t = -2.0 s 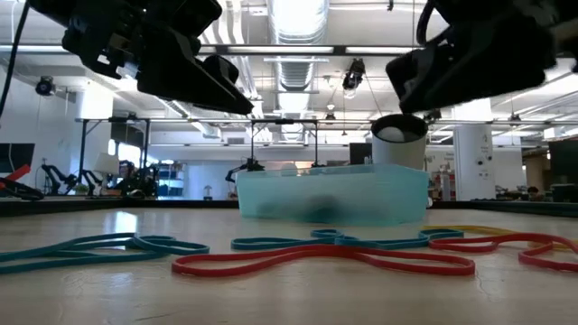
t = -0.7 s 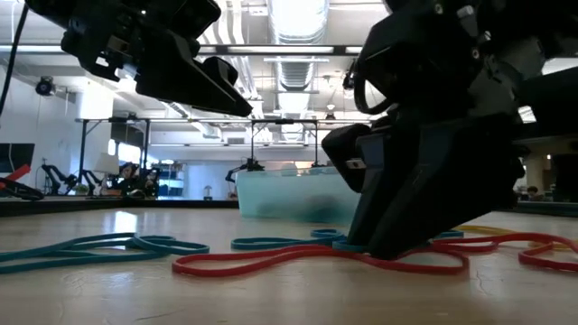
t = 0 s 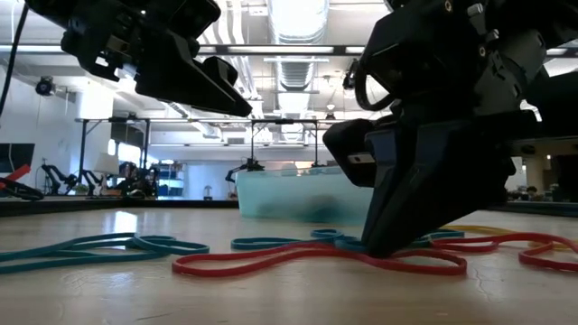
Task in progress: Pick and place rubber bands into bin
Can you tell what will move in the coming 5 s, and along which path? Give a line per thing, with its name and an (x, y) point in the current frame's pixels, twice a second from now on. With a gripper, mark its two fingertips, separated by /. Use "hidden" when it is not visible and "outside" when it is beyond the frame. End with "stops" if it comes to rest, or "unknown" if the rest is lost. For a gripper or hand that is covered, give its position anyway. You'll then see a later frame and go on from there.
blue rubber band: (399, 240) (378, 179) (363, 131) (358, 137) (356, 172) hidden hidden hidden hidden hidden hidden
blue rubber band: (132, 246) (132, 246) (132, 246) (132, 246) (132, 246) (132, 246) (132, 246) (132, 246) (132, 246) (132, 245) (133, 233)
robot's left gripper: (249, 114)/(233, 109) (250, 112)/(234, 107) (250, 113)/(233, 108) (249, 113)/(233, 108) (217, 152)/(196, 148) (178, 210)/(143, 203) (156, 212)/(107, 202) (143, 222)/(112, 217) (144, 250)/(113, 249) (139, 248)/(119, 247) (139, 217)/(138, 216)
robot's right gripper: (368, 252)/(368, 252) (360, 131)/(360, 131) (342, 40)/(342, 40) (342, 107)/(342, 107) (343, 127)/(342, 125) (373, 95)/(362, 97) (393, 58)/(381, 62) (394, 60)/(383, 64) stops

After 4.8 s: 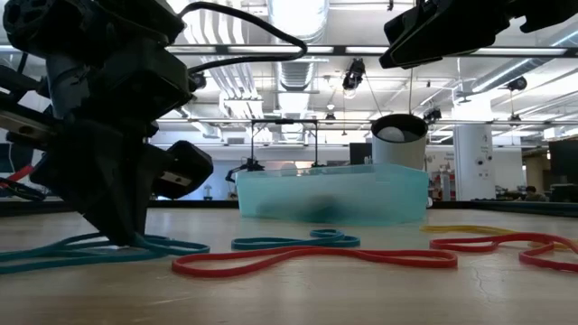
blue rubber band: (132, 245) (135, 215) (128, 230) (144, 240) (142, 240) (140, 240) (138, 240) (138, 240) (142, 240) (145, 239) (145, 233)
long blue rubber band: (79, 254) (87, 237) (85, 246) (92, 252) (95, 252) (98, 252) stops
robot's left gripper: (130, 245)/(129, 245) (145, 194)/(144, 194) (133, 216)/(132, 216) (152, 238)/(151, 238) (179, 236)/(178, 236) (198, 233)/(183, 236) (198, 224)/(183, 227) (194, 233)/(178, 235) (191, 233)/(185, 234) (191, 229)/(190, 229) (191, 227)/(190, 227)

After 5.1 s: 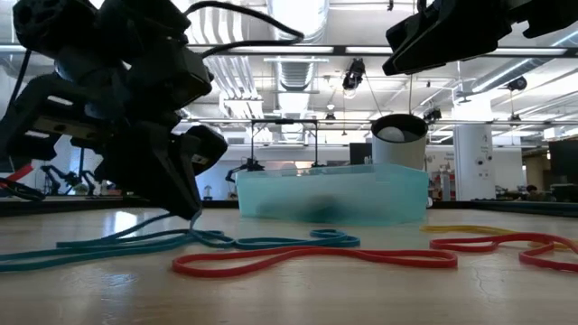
blue rubber band: (145, 231) (203, 200) (318, 104) (311, 129) (305, 155) (305, 170) (298, 178) stops
robot's left gripper: (194, 218)/(193, 218) (246, 154)/(246, 154) (300, 68)/(300, 68) (303, 88)/(303, 88) (306, 132)/(306, 133) (306, 135)/(308, 136) (304, 134)/(306, 133) (254, 153)/(248, 152) (219, 155)/(205, 153) (211, 162)/(198, 160) (211, 162)/(198, 160)
robot's right gripper: (396, 68)/(387, 72) (396, 68)/(387, 72) (402, 80)/(394, 83) (406, 86)/(398, 89) (407, 86)/(399, 89) (409, 89)/(401, 92) (415, 100)/(408, 104) (470, 163)/(460, 167) (500, 214)/(486, 217) (498, 245)/(484, 246) (496, 225)/(482, 228)

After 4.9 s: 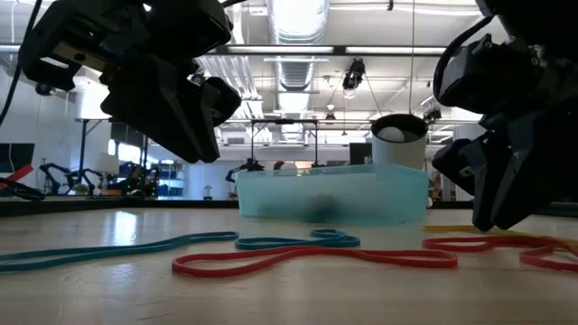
red rubber band: (511, 250) (511, 250) (511, 250) (510, 250) (506, 242) (499, 190) (480, 77) (432, 45) (389, 77) (377, 110) (364, 126)
robot's left gripper: (211, 162)/(198, 160) (211, 162)/(198, 160) (211, 162)/(197, 161) (211, 162)/(197, 161) (211, 163)/(197, 161) (210, 163)/(197, 161) (216, 158)/(203, 156) (218, 157)/(205, 155) (223, 153)/(211, 151) (224, 153)/(211, 151) (227, 153)/(215, 152)
robot's right gripper: (495, 226)/(482, 228) (511, 226)/(496, 228) (505, 246)/(490, 246) (503, 257)/(494, 257) (493, 244)/(493, 244) (468, 160)/(468, 160) (446, 30)/(446, 30) outside (373, 45)/(373, 45) (368, 89)/(368, 89) (361, 107)/(361, 107)

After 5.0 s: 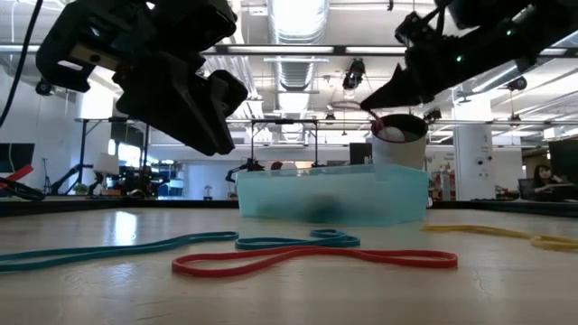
red rubber band: (364, 126) (357, 164) (350, 175) hidden hidden hidden hidden hidden hidden hidden hidden
robot's left gripper: (227, 153)/(215, 152) (228, 153)/(216, 153) (228, 154)/(215, 153) (227, 154)/(215, 153) (227, 156)/(215, 155) (222, 193)/(210, 194) (234, 212)/(222, 213) (230, 206)/(217, 208) stops
robot's right gripper: (361, 107)/(361, 107) (349, 148)/(349, 148) (345, 163)/(345, 163) (346, 151)/(347, 150) (408, 81)/(396, 86) (497, 152)/(472, 156) (510, 185)/(486, 188) outside outside outside (572, 241)/(553, 238)

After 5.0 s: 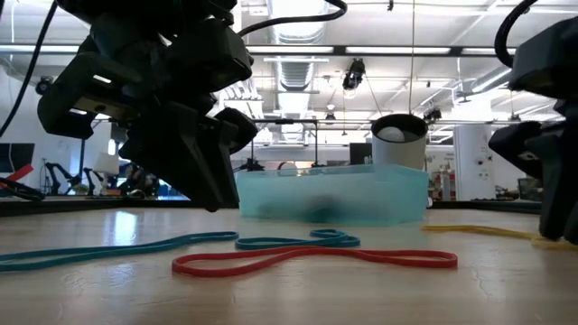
yellow rubber band: (508, 237) (506, 235) (505, 236) (504, 238) (504, 238) (477, 188) (457, 149) (427, 150) (396, 150) (370, 155) (362, 172)
robot's right gripper: (572, 241)/(553, 238) (576, 249)/(551, 244) (558, 261)/(534, 255) (570, 280)/(547, 273) (556, 267)/(556, 267) (506, 157)/(506, 157) (462, 72)/(462, 72) (411, 7)/(411, 7) (371, 45)/(371, 45) (369, 126)/(369, 126) (365, 144)/(365, 144)

